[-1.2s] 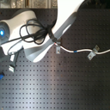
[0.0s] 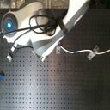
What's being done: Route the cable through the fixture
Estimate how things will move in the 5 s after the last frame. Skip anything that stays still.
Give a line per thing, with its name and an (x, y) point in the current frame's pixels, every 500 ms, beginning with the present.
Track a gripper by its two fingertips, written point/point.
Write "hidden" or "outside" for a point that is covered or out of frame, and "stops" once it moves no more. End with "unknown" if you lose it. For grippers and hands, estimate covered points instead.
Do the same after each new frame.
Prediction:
robot's right gripper: (34, 44)/(35, 44) (37, 46)/(38, 46) (35, 45)/(36, 45) (37, 43)/(37, 44) (36, 43)/(37, 44) (36, 44)/(37, 45) (36, 43)/(37, 44) (35, 43)/(35, 44) (35, 42)/(35, 43) (41, 42)/(41, 43) (39, 39)/(39, 40)

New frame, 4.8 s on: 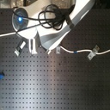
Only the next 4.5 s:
robot's right gripper: (39, 40)/(39, 41) (39, 39)/(39, 41) (37, 39)/(37, 40) (35, 39)/(35, 40) (35, 39)/(35, 40) (35, 39)/(36, 40) (34, 39)/(35, 39) (32, 38)/(33, 38) (32, 40)/(32, 40) (31, 42)/(32, 42)

